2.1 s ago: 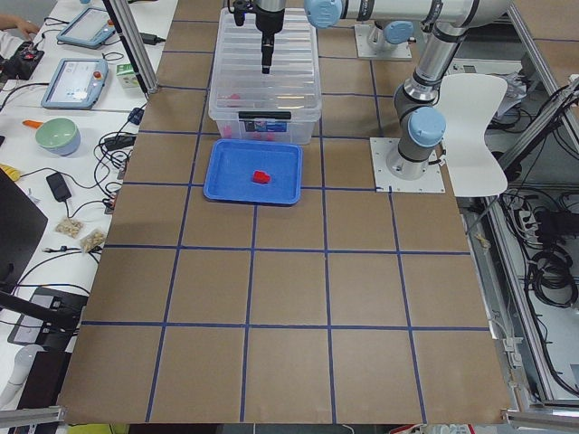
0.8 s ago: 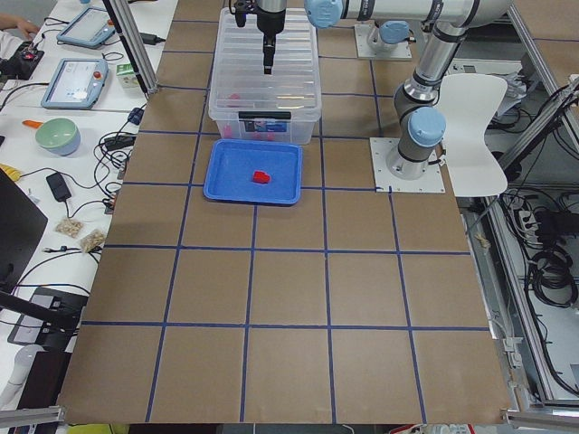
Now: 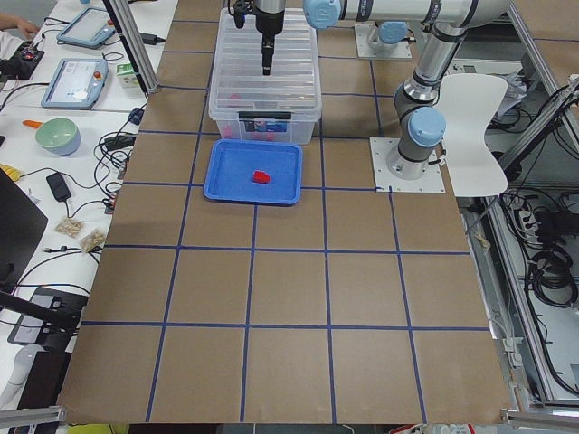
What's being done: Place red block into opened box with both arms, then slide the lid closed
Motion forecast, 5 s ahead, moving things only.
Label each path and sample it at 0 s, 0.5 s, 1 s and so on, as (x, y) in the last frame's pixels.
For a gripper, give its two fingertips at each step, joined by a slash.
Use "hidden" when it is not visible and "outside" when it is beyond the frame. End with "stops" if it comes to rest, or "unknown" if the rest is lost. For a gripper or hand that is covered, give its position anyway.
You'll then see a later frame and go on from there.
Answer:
red block: (261, 177) (261, 177) (261, 177) (261, 177) (261, 177) (261, 177) (261, 177) (261, 177) (260, 177) (258, 161) (253, 125)
clear ribbed plastic lid: (266, 60) (266, 52) (267, 45) (267, 38) (267, 35) (267, 32) stops
black two-finger gripper: (266, 75)/(266, 70) (265, 79)/(265, 73) (265, 82)/(265, 76) (263, 94)/(263, 88) (256, 135)/(256, 127) (249, 175)/(249, 166) (252, 182)/(253, 172) (254, 186)/(255, 176) (254, 183)/(255, 176) (252, 167)/(253, 161) (248, 132)/(248, 126)

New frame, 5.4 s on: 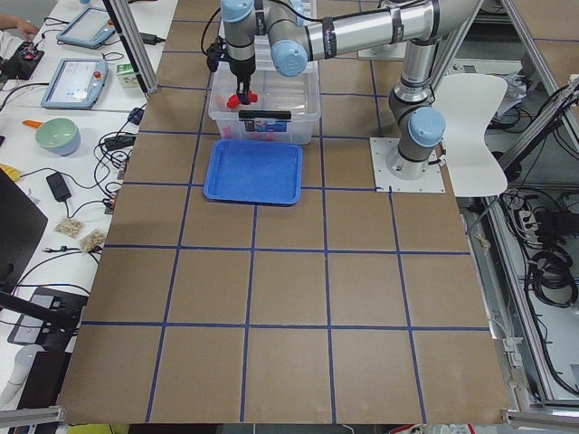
red block: (249, 97) (255, 99) (260, 100) hidden hidden hidden hidden hidden hidden hidden hidden
black two-finger gripper: (244, 104)/(244, 98) (250, 105)/(250, 99) (257, 107)/(257, 101) (258, 111)/(258, 103) (255, 114)/(255, 105) (251, 96)/(251, 88) (250, 84)/(250, 77) (252, 79)/(252, 73) (254, 75)/(254, 68) stops

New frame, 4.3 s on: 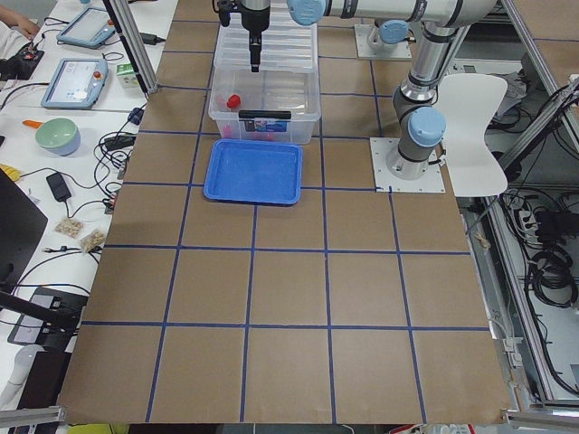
clear ribbed plastic lid: (268, 28) (268, 28) (268, 28) (268, 28) (267, 31) (267, 38) (267, 47) (266, 54) stops

